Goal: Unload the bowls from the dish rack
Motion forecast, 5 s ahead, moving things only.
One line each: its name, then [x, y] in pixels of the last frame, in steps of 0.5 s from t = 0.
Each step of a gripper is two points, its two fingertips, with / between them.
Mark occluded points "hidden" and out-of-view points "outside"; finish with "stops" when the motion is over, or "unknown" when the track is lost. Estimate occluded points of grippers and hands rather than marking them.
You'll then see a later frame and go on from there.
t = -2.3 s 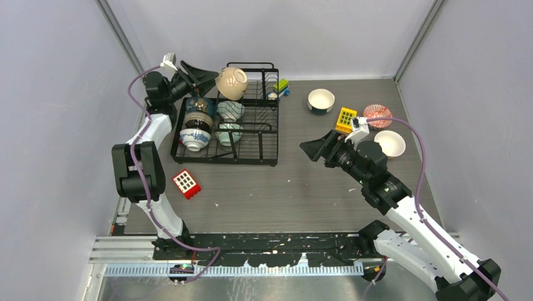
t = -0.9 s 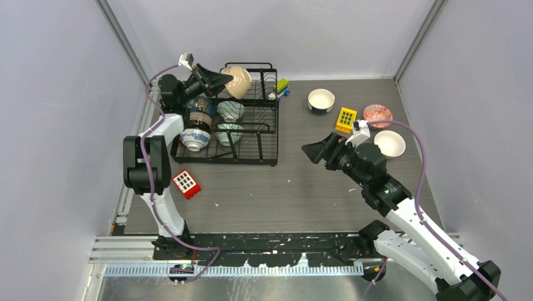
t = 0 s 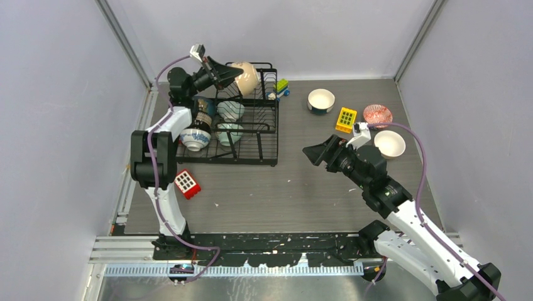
beige bowl: [244, 78] [249, 71] [252, 66] [251, 89] [245, 140] [246, 163] [251, 183] [259, 200] [260, 207] [263, 210] [265, 211]
robot's left gripper: [243, 71]/[243, 70] [247, 64]/[246, 64] [248, 58]/[248, 58] [253, 85]/[253, 85] [248, 154]/[249, 155] [247, 194]/[247, 196] [250, 206]/[250, 207] [252, 219]/[251, 221] [254, 225]/[253, 226] [256, 229]/[256, 231] [258, 229]/[257, 231]
robot's right gripper: [305, 149]/[320, 153] [306, 148]/[321, 153] [311, 149]/[329, 155] [326, 138]/[346, 142] [317, 125]/[338, 124] [280, 139]/[300, 134] [274, 160]/[293, 150] [273, 179]/[292, 163] [272, 191]/[289, 176] [269, 193]/[282, 182] [268, 197]/[277, 189]

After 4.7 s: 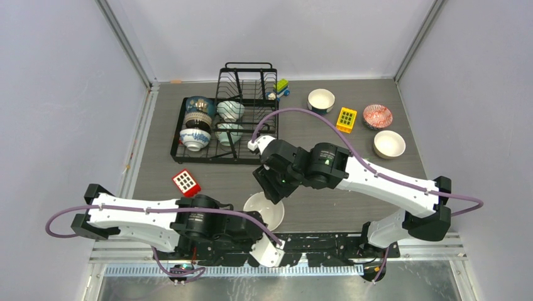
beige bowl: [264, 211] [265, 211] [265, 212] [264, 213] [268, 210] [288, 187] [346, 129] [378, 123] [388, 131] stops
robot's left gripper: [257, 229]/[256, 231] [258, 229]/[257, 231] [258, 230]/[257, 231] [257, 231]/[257, 232] [264, 215]/[256, 240] [258, 197]/[257, 231] [255, 191]/[268, 221] [258, 199]/[276, 223] [248, 201]/[270, 216] stops
robot's right gripper: [267, 196]/[279, 185] [269, 199]/[277, 190] [272, 201]/[277, 196] [275, 199]/[275, 198] [276, 201]/[277, 200] [294, 188]/[295, 188] [364, 133]/[366, 133] [394, 135]/[394, 136] [398, 146]/[399, 147] stops

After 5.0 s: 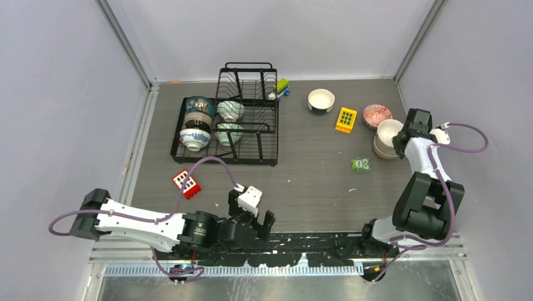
robot's left gripper: [251, 203]/[274, 217] [252, 204]/[275, 218] [252, 204]/[275, 219] [252, 204]/[275, 220] [254, 204]/[276, 220] [254, 202]/[276, 220] [257, 202]/[278, 222] [260, 198]/[281, 219] [255, 192]/[279, 209] [228, 170]/[257, 175] [207, 113]/[238, 112]
robot's right gripper: [399, 149]/[399, 149] [399, 151]/[400, 152] [398, 152]/[399, 153] [398, 145]/[402, 153] [403, 134]/[409, 147] [403, 129]/[408, 137] [402, 130]/[406, 138] [361, 93]/[369, 101] [329, 105]/[345, 115] [317, 122]/[333, 134] [297, 158]/[316, 157]

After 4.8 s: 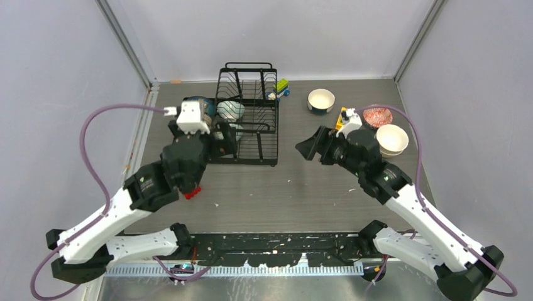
black wire dish rack: [228, 116] [228, 116] [228, 116] [228, 116] [228, 116] [237, 116] [245, 116] [245, 116] [245, 116] [245, 116] [250, 118]
dark blue bowl: [200, 107] [200, 107] [200, 107] [200, 107] [200, 107] [205, 108] [210, 109] [210, 109] [210, 109] [210, 109] [213, 114]
brown patterned bowl: [197, 123] [197, 123] [197, 123] [197, 123] [197, 123] [205, 124] [211, 125] [211, 125] [211, 125] [211, 125] [215, 129]
blue-and-white bowl: hidden [195, 139] [195, 139] [195, 139] [195, 139] [203, 140] [209, 141] [209, 141] [209, 141] [209, 142] [216, 146]
pale green bowl: [231, 111] [231, 111] [231, 111] [231, 111] [231, 111] [237, 110] [242, 110] stops
green floral bowl: [229, 134] [229, 134] [229, 134] [229, 134] [229, 134] [237, 133] [243, 132] [243, 132] [243, 132] [243, 132] [248, 135]
robot's left gripper: [205, 128]/[237, 128] [177, 110]/[203, 98] [180, 160]/[199, 143] [179, 176]/[199, 159] [174, 175]/[196, 160] [177, 169]/[199, 154] [175, 153]/[195, 140] [171, 149]/[187, 139] [178, 163]/[191, 155] [186, 160]/[190, 158] [194, 163]/[195, 163]
robot's right gripper: [298, 145]/[316, 147] [305, 171]/[324, 171] [294, 171]/[312, 173] [278, 138]/[293, 144] [278, 144]/[288, 146] [289, 139]/[298, 142] [296, 139]/[310, 145] [310, 141]/[325, 148] stops

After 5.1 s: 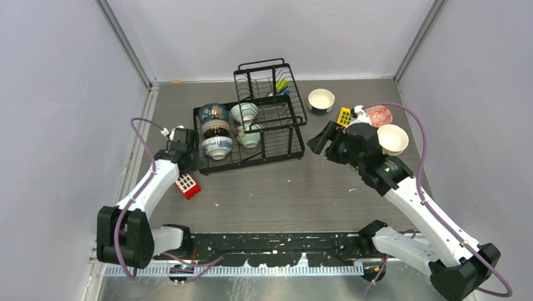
black wire dish rack: [252, 119] [257, 126] [261, 129] [261, 129] [261, 129] [261, 129] [261, 129] [263, 130] [269, 142] [274, 152] [277, 157]
dark blue bowl: [213, 115] [215, 127] [220, 132] [220, 133] [220, 133] [220, 133] [220, 133] [221, 135] [227, 151] [230, 164] [233, 169]
brown patterned bowl: [216, 130] [220, 142] [227, 146] [227, 147] [227, 147] [227, 147] [227, 147] [229, 149] [236, 165] [241, 178] [245, 184]
blue-and-white bowl: [217, 147] [226, 160] [234, 163] [234, 165] [234, 165] [234, 165] [234, 165] [236, 166] [245, 181] [252, 194] [257, 200]
pale green bowl: [244, 112] [246, 121] [249, 123] [249, 124] [249, 124] [249, 124] [249, 124] [250, 125] [254, 137] [257, 148] [260, 153]
green floral bowl: [249, 136] [255, 143] [261, 144] [262, 145] [262, 145] [262, 145] [262, 145] [263, 146] [270, 157] [276, 168] [281, 173]
robot's left gripper: [198, 167]/[198, 167] [209, 182]/[210, 182] [221, 187]/[221, 187] [206, 181]/[224, 176] [195, 167]/[218, 164] [186, 167]/[209, 163] [184, 171]/[207, 167] [189, 170]/[212, 165] [190, 167]/[214, 164] [193, 159]/[216, 155] [201, 159]/[221, 156]
robot's right gripper: [309, 142]/[326, 149] [313, 141]/[331, 150] [324, 153]/[341, 165] [323, 159]/[339, 171] [300, 161]/[314, 175] [293, 154]/[303, 166] [294, 157]/[298, 161] [295, 158]/[299, 161] [305, 167]/[310, 169] [312, 176]/[317, 178] [315, 183]/[324, 186]

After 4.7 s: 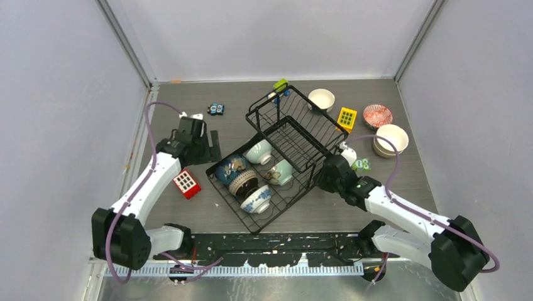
black wire dish rack: [277, 156] [278, 157] [279, 158] [279, 158] [279, 158] [277, 155] [276, 152] [271, 148] [266, 146] stops
blue-and-white bowl: [257, 200] [258, 200] [259, 200] [259, 200] [259, 200] [259, 198] [261, 195] [261, 190] stops
pale green bowl: [259, 152] [260, 153] [261, 154] [261, 154] [261, 153] [260, 151] [258, 148] [253, 144] [246, 143] stops
green floral bowl: [280, 173] [281, 174] [282, 175] [282, 175] [282, 174] [282, 171] [281, 167] [277, 160] [272, 157] stops
robot's left gripper: [198, 161]/[219, 157] [203, 158]/[223, 155] [202, 148]/[222, 144] [196, 151]/[217, 145] [195, 152]/[216, 146] [195, 152]/[216, 146] [194, 155]/[215, 149] [194, 158]/[215, 152] stops
robot's right gripper: [315, 179]/[320, 181] [315, 184]/[326, 188] [321, 182]/[334, 190] [315, 183]/[321, 188] [315, 183]/[317, 186] [314, 180]/[317, 182] [314, 174]/[317, 176] [310, 164]/[313, 165] [304, 157]/[307, 158] [309, 161]/[325, 165] [295, 185]/[310, 189]

